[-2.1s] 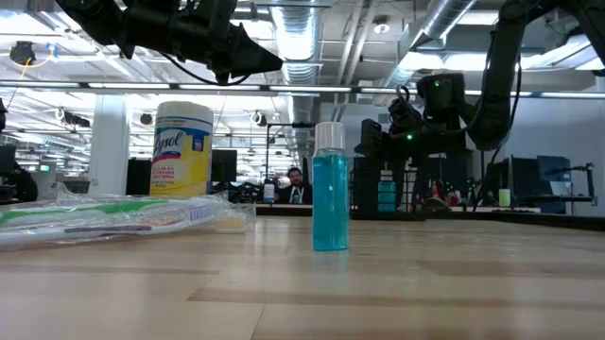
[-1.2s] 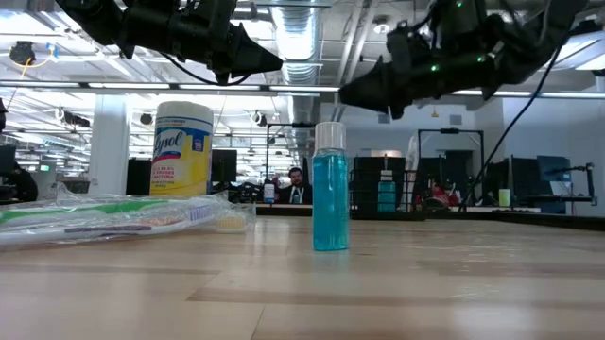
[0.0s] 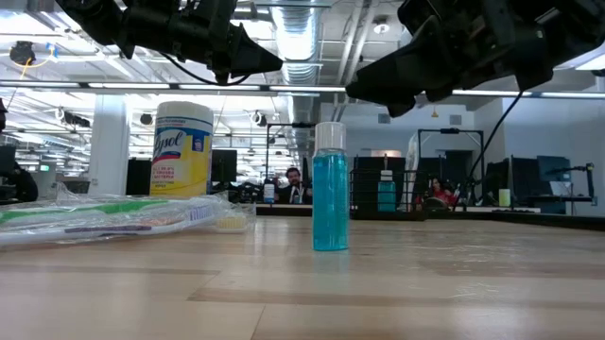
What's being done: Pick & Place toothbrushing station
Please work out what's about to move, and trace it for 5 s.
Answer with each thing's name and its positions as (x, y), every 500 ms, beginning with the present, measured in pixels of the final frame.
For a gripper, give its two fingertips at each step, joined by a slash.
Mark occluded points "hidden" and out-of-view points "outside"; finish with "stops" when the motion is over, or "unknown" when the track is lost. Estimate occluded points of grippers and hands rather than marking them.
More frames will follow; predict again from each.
small blue mouthwash bottle: (330, 187) (330, 187) (327, 187) (324, 186) (320, 186) (318, 186) (315, 186) (310, 180) (313, 156) (327, 135) (343, 132)
robot's right gripper: (360, 78)/(349, 90) (370, 69)/(356, 83) (339, 96)/(327, 109) (339, 105)/(325, 119) (320, 125)/(306, 140) (320, 132)/(309, 142) (315, 135)/(309, 141) (314, 136)/(308, 141) (317, 115)/(313, 121) (324, 99)/(322, 104) (344, 100)/(344, 103)

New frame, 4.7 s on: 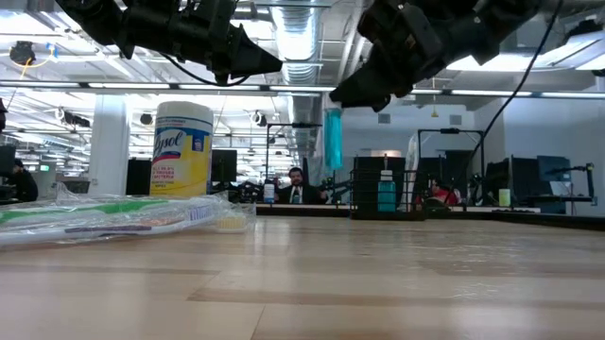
small blue mouthwash bottle: (333, 131) (350, 132) (360, 134) (368, 130) (385, 123) (390, 140) (387, 151) (391, 157) (386, 173) (387, 184) (388, 192)
robot's right gripper: (332, 98)/(331, 102) (347, 98)/(348, 101) (360, 112)/(362, 114) (368, 119)/(371, 121) (388, 99)/(392, 100) (389, 119)/(395, 120) (388, 131)/(393, 132) (392, 135)/(397, 136) (385, 155)/(391, 156) (384, 160)/(392, 161) (384, 160)/(392, 161)

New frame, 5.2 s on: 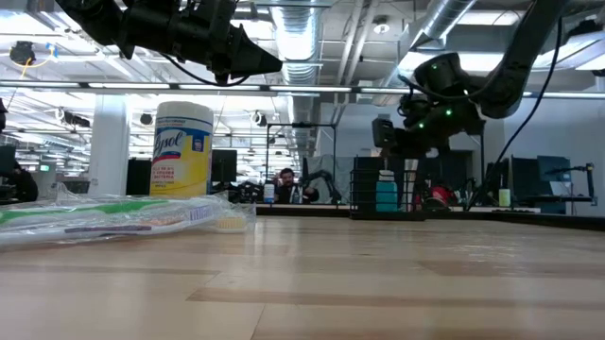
wrapped blue toothbrush: (144, 202) (144, 202) (144, 202) (144, 202) (144, 202) (144, 202) (144, 202) (144, 202) (153, 192) (161, 182) (170, 172)
robot's left gripper: (280, 67)/(281, 66) (279, 72)/(280, 71) (239, 120)/(238, 118) (199, 162)/(199, 158) (182, 203)/(182, 201) (187, 199)/(187, 196) (186, 202)/(188, 200) (190, 197)/(192, 197) (187, 211)/(190, 211) (191, 208)/(191, 208) (213, 147)/(213, 147)
robot's right gripper: (381, 154)/(389, 155) (356, 128)/(364, 129) (342, 111)/(349, 112) (342, 115)/(349, 116) (342, 115)/(349, 116) (342, 116)/(349, 117) (342, 117)/(349, 118) stops

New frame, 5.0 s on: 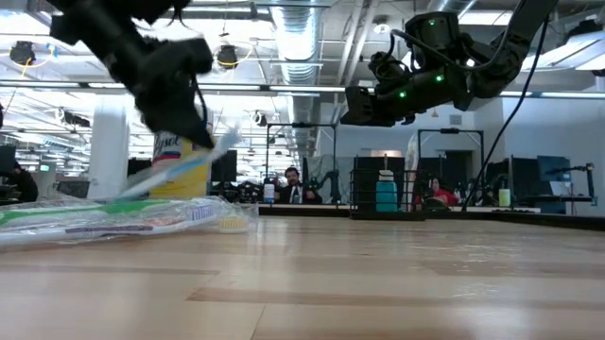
wrapped blue toothbrush: (170, 172) (210, 142) (250, 113) (277, 94) (284, 92) (290, 89) (291, 85) (292, 84) (294, 90) (304, 100) (326, 111)
robot's left gripper: (213, 147)/(213, 147) (248, 83)/(248, 83) (269, 68)/(269, 68) (288, 77)/(288, 77) (295, 67)/(295, 67) (296, 58)/(296, 58) (297, 55)/(297, 55) (297, 55)/(297, 55) (297, 57)/(297, 57) (292, 82)/(292, 82) (294, 82)/(294, 82)
robot's right gripper: (342, 121)/(350, 122) (342, 120)/(349, 120) (344, 103)/(351, 104) (343, 104)/(350, 106) (325, 67)/(328, 74) (307, 52)/(309, 59) (302, 45)/(304, 53) (303, 53)/(303, 53) (305, 61)/(305, 61) (315, 69)/(315, 69) (341, 90)/(341, 90)

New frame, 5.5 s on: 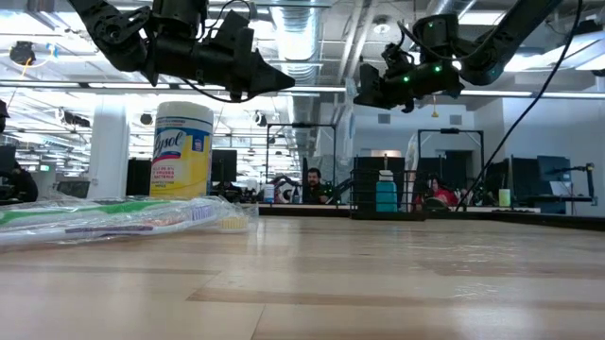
wrapped blue toothbrush: (348, 123) (357, 133) (360, 147) (359, 164) (358, 171) stops
robot's left gripper: (294, 83)/(294, 83) (294, 84)/(294, 84) (294, 84)/(294, 84) (294, 84)/(294, 84) (294, 84)/(294, 84) (294, 84)/(294, 84) (295, 88)/(295, 88) (270, 136)/(270, 136) (220, 184)/(220, 184) (189, 174)/(190, 170) (169, 197)/(172, 195)
robot's right gripper: (356, 101)/(356, 101) (365, 113)/(365, 113) (364, 124)/(364, 124) (358, 141)/(358, 141) (357, 148)/(357, 148) (361, 139)/(364, 139) (357, 125)/(364, 126) (356, 120)/(362, 121) (354, 122)/(359, 123) stops

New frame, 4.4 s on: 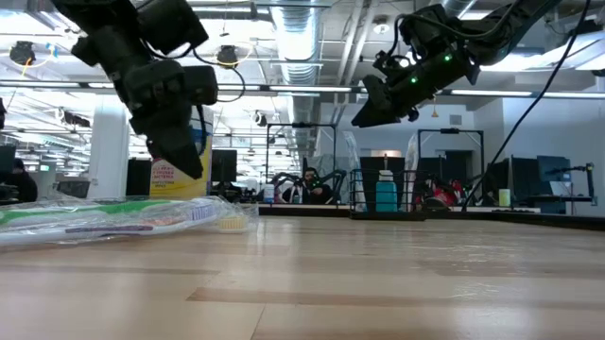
wrapped grey-white toothbrush: (140, 207) (140, 207) (140, 207) (140, 207) (138, 207) (166, 177) (216, 124) (245, 88) (272, 59) (291, 60) (311, 62)
wrapped green toothbrush: (99, 211) (99, 211) (99, 211) (99, 211) (101, 210) (115, 205) (156, 201) (168, 206) (178, 211) stops
wrapped purple-white toothbrush: (107, 228) (107, 228) (107, 228) (107, 228) (99, 229) (105, 226) (119, 229) (123, 232) stops
wrapped yellow-bristled toothbrush: (151, 220) (151, 220) (151, 220) (151, 220) (144, 221) (156, 217) (178, 221) (184, 224) (189, 227) stops
robot's left gripper: (197, 177)/(198, 173) (171, 192)/(174, 189) (169, 203)/(172, 201) (167, 216)/(171, 215) (173, 216)/(173, 216) (201, 162)/(201, 161) (249, 87)/(249, 87) (266, 50)/(267, 49) (282, 21)/(282, 21) (298, 30)/(298, 29) (325, 29)/(325, 28)
robot's right gripper: (354, 123)/(360, 125) (354, 125)/(360, 126) (354, 125)/(360, 126) (354, 125)/(360, 126) (354, 125)/(360, 126) (354, 125)/(360, 126) (342, 111)/(347, 114) (328, 75)/(330, 81) (322, 49)/(323, 56) (321, 44)/(322, 51) (321, 41)/(321, 48)

